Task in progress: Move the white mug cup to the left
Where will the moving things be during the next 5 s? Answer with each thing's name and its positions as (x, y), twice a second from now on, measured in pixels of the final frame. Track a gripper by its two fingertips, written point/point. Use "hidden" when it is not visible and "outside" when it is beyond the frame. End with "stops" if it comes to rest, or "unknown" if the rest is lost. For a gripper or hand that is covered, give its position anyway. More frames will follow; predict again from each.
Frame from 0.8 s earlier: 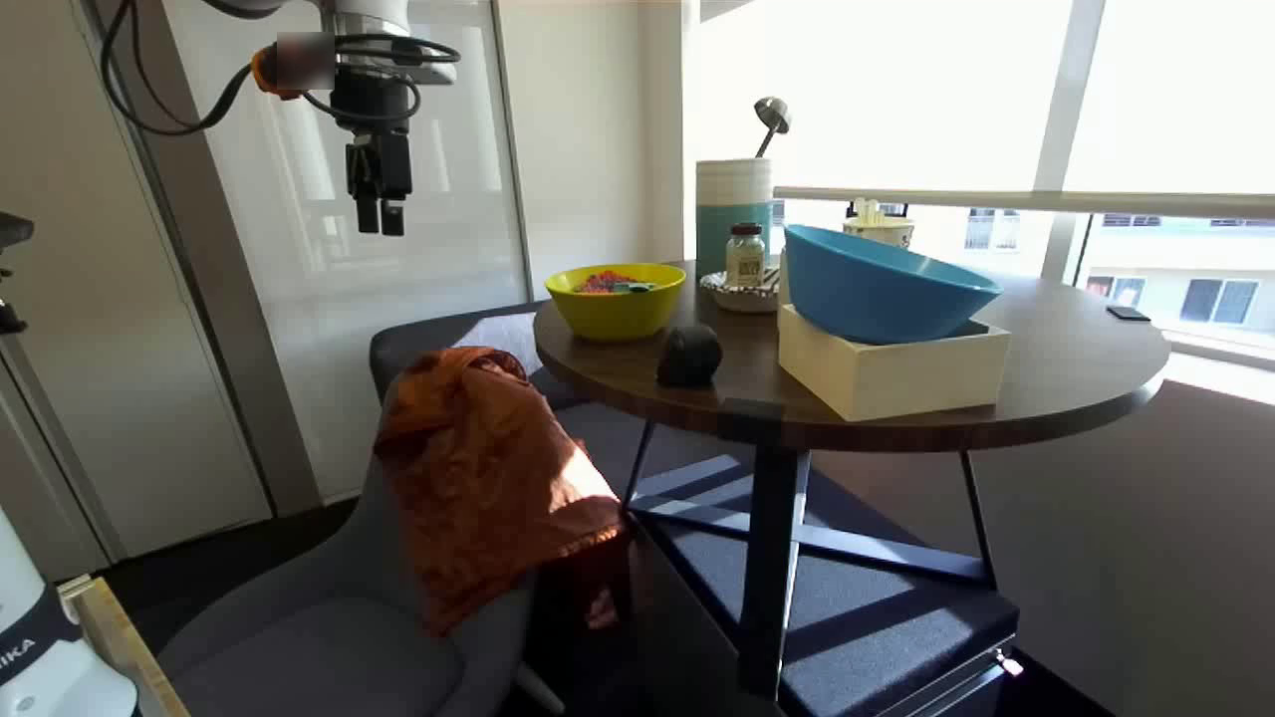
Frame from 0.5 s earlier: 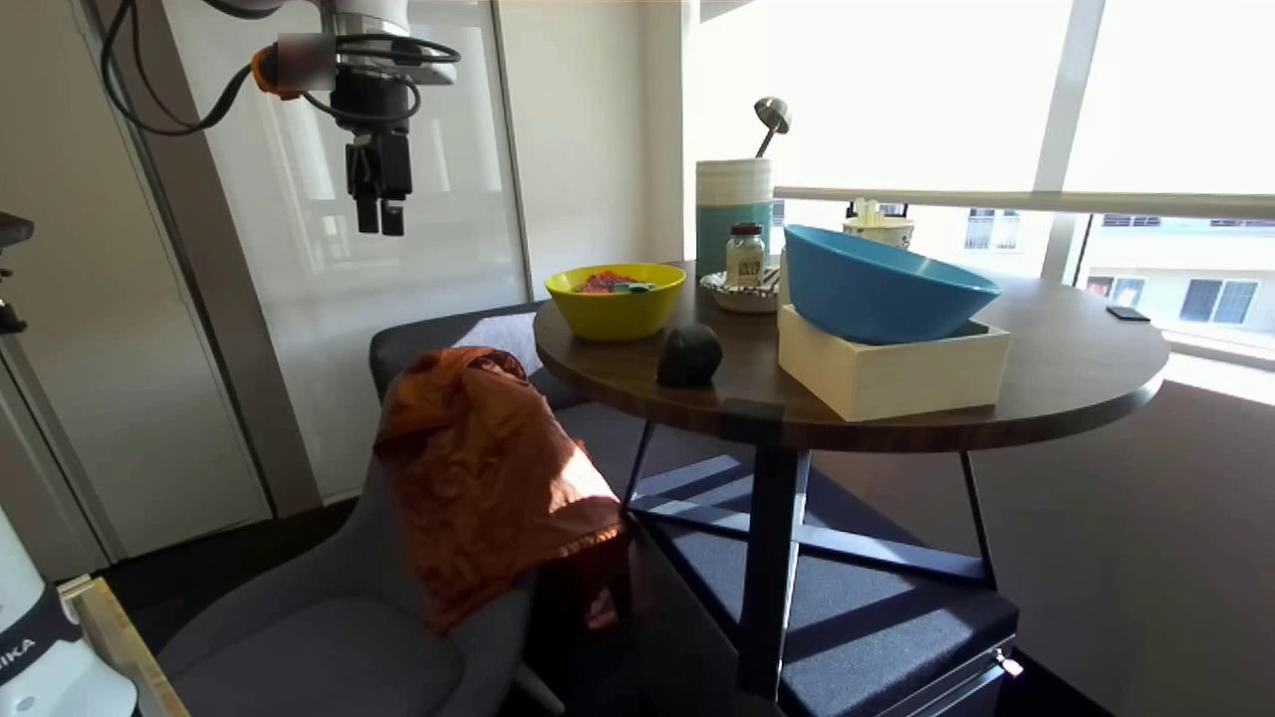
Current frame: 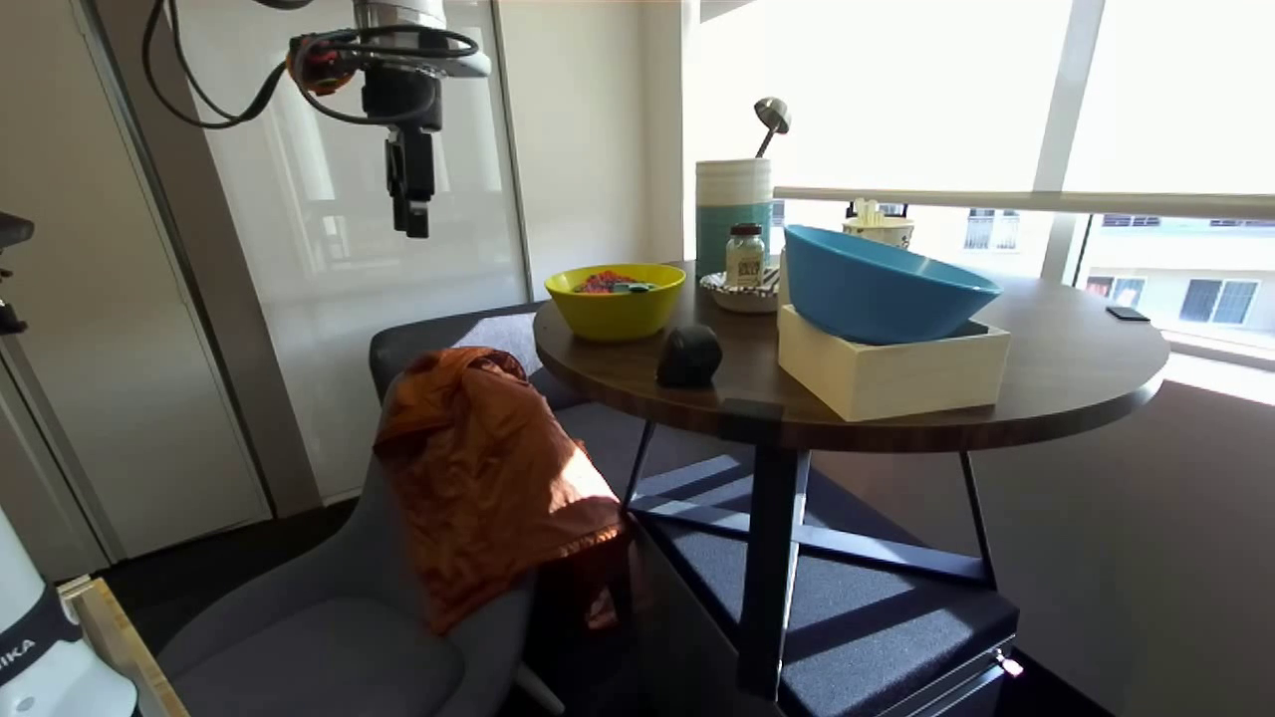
white mug: (817, 291) (817, 291) (817, 291) (817, 291) (817, 291) (817, 291) (817, 291) (805, 292) (799, 288) (803, 241) (749, 147)
gripper: (419, 236)/(408, 231) (540, 175)/(533, 168) (599, 151)/(593, 145) (674, 165)/(660, 154) (784, 206)/(753, 201) (787, 218)/(747, 214) (794, 231)/(749, 229) (793, 268)/(765, 263) (792, 261)/(788, 260) (803, 228)/(799, 227) (732, 115)/(728, 115)

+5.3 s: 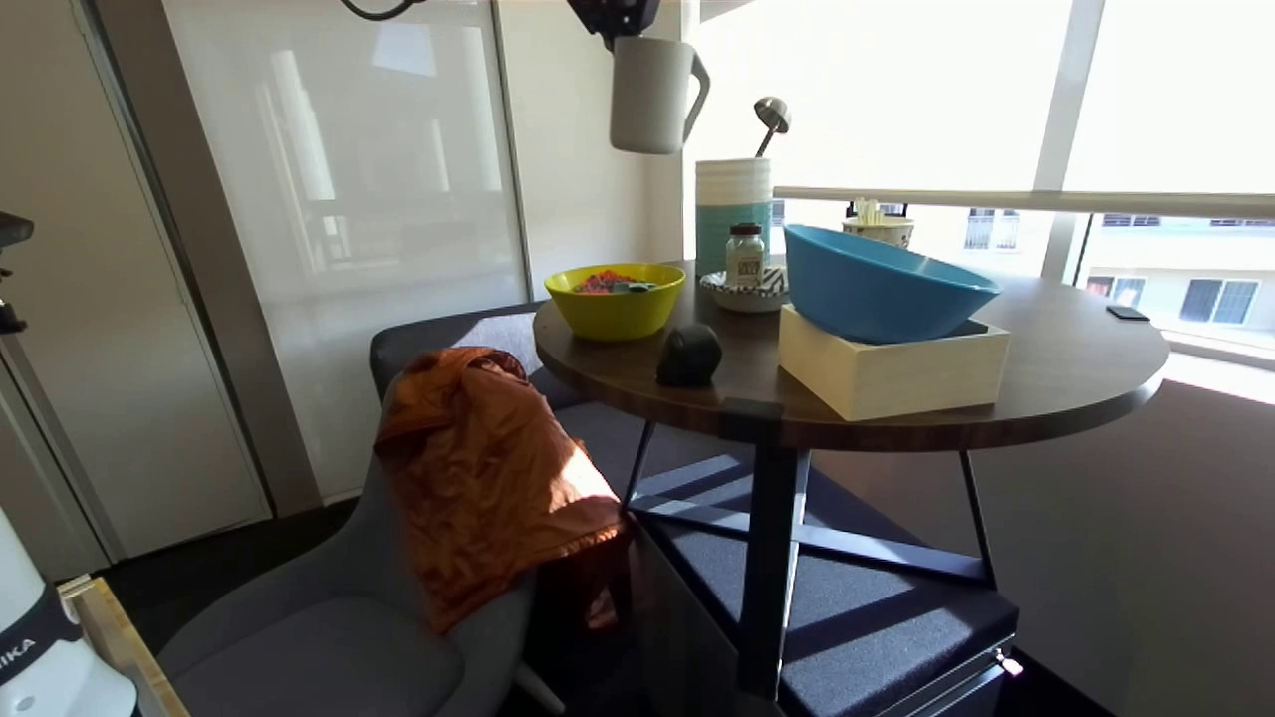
white mug: (653, 96) (556, 122) (562, 156) (576, 190) (590, 219) (602, 231) (605, 244) (610, 253) stops
gripper: (634, 77)/(630, 77) (531, 101)/(527, 99) (543, 113)/(538, 113) (544, 172)/(540, 173) (571, 208)/(568, 208) (587, 216)/(584, 216) (585, 230)/(582, 230) (593, 240)/(589, 240) (605, 230)/(582, 230) (622, 148)/(573, 152) (648, 116)/(598, 112)

